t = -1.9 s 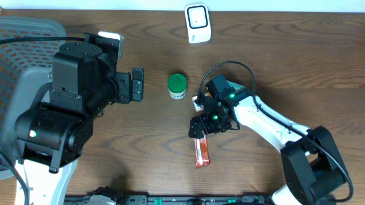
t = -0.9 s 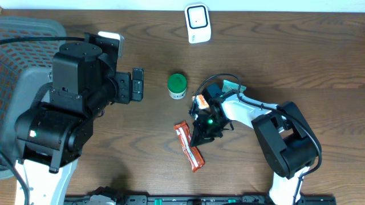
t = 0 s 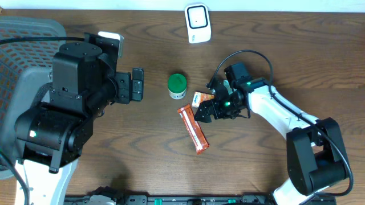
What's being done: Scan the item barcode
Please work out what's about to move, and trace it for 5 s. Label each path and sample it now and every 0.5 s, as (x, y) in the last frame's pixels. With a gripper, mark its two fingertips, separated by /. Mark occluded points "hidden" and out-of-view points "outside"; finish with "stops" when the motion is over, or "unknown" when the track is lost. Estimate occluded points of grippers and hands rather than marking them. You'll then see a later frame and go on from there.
red snack bar: (193, 129) (193, 129) (193, 129) (194, 130) (192, 130) (198, 116) (206, 95) (216, 79) (216, 46) (206, 24) (197, 3)
robot's right gripper: (195, 118)/(214, 115) (186, 123)/(204, 117) (185, 127)/(204, 118) (190, 127)/(198, 123) (191, 131)/(191, 131) (191, 109)/(191, 109) (202, 89)/(202, 89) (213, 73)/(213, 73) (214, 39)/(214, 39) (209, 9)/(209, 9) outside

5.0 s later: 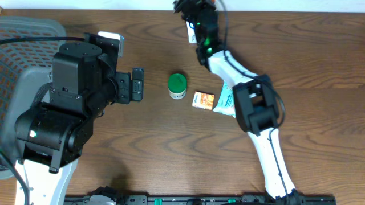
red snack bar: (197, 3) (185, 13) hidden (297, 46) (346, 85) hidden hidden (363, 137) stops
robot's right gripper: outside (182, 18)/(182, 18) (204, 11)/(204, 11) (299, 40)/(299, 40) (350, 88)/(350, 88) (358, 103)/outside (300, 48)/(332, 50) (229, 80)/(256, 66) (215, 113)/(234, 95) (217, 117)/(232, 99) (226, 110)/(235, 97)

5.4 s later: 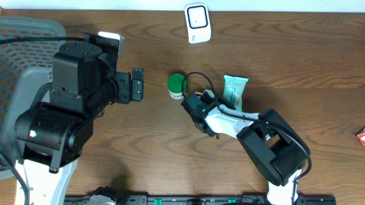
light teal wipes pack: (233, 94) (232, 100) (232, 100) (232, 100) (232, 100) (228, 101) (233, 102) (246, 89) (235, 102) (221, 118) (215, 126)
robot's right gripper: (231, 107)/(231, 107) (208, 106)/(208, 106) (208, 109)/(232, 103) (236, 92)/(255, 100) (232, 91)/(248, 99) (233, 95)/(237, 98) (239, 99)/(239, 99) (253, 78)/(253, 78) (233, 96)/(233, 95) (208, 122)/(210, 119) (189, 141)/(203, 128)

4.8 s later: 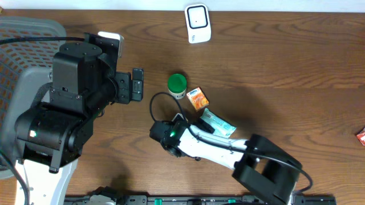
light teal wipes pack: (216, 125) (214, 128) (213, 130) (212, 131) (212, 131) (212, 131) (206, 132) (202, 125) (197, 116) (197, 112) (205, 100)
robot's right gripper: (196, 142)/(208, 127) (208, 115)/(208, 115) (210, 129)/(210, 129) (205, 124)/(229, 117) (222, 118)/(242, 121) (215, 127)/(232, 128) (212, 131)/(220, 131) (213, 131)/(213, 131) (212, 115)/(212, 115) (210, 112)/(210, 112) (218, 105)/(218, 105)

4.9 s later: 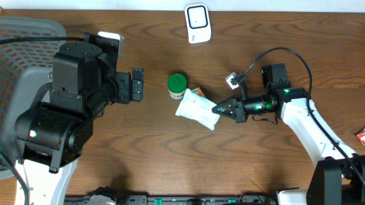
light teal wipes pack: (198, 109) (223, 74) (245, 32) hidden hidden (210, 23) (225, 30) (280, 46) hidden hidden (358, 111)
robot's right gripper: (214, 108)/(214, 108) (237, 74)/(237, 74) (252, 36)/(252, 36) (236, 19)/(236, 19) (215, 14)/(215, 14) (208, 29)/(208, 29) (209, 35)/(209, 35) (281, 41)/(281, 41) outside outside (329, 81)/(361, 86)

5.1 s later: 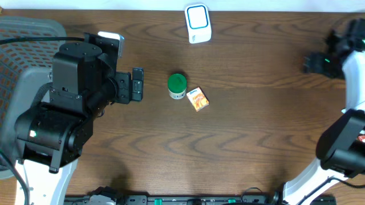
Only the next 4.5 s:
small orange tissue pack: (197, 99) (197, 99) (197, 99) (197, 99) (201, 102) (217, 104) (225, 104) (225, 105) (224, 105) (225, 109)
robot's right gripper: (296, 63)/(323, 68) (208, 70)/(229, 81) (193, 83)/(210, 103) (193, 85)/(207, 105) (196, 93)/(209, 106) (211, 95)/(235, 98) (211, 98)/(236, 100) (210, 103)/(235, 108) (216, 105)/(231, 108) (216, 108)/(231, 112)

